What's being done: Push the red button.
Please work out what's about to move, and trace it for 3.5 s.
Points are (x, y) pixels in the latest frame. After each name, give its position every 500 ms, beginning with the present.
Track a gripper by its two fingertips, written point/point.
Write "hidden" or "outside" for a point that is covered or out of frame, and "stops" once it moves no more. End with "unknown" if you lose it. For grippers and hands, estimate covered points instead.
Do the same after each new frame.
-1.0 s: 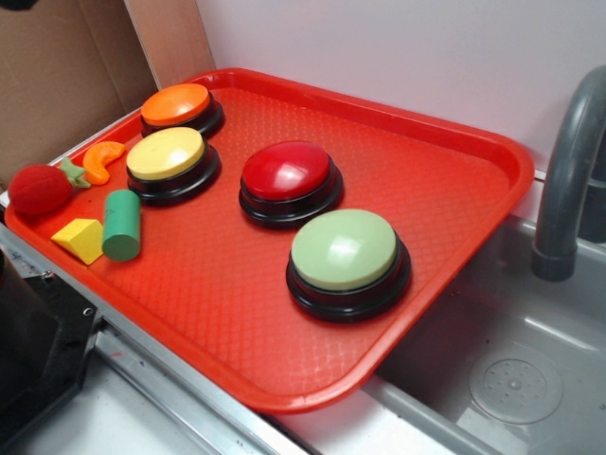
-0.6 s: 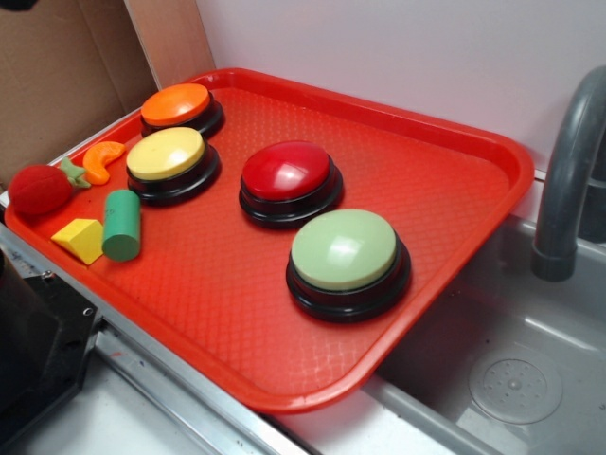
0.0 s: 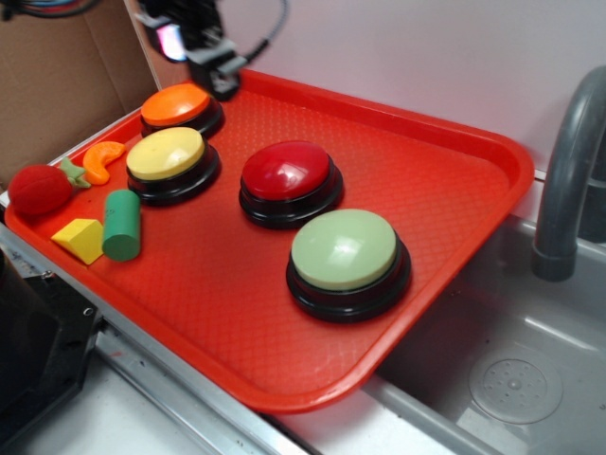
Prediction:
red button: (291, 185) (291, 185) (265, 199) stops
robot's right gripper: (176, 62)/(216, 90) (256, 126)/(298, 155) (290, 164)/(333, 190) (230, 75)/(277, 101) (187, 68)/(231, 91) (158, 68)/(204, 92) (150, 53)/(198, 78) (138, 38)/(187, 61)

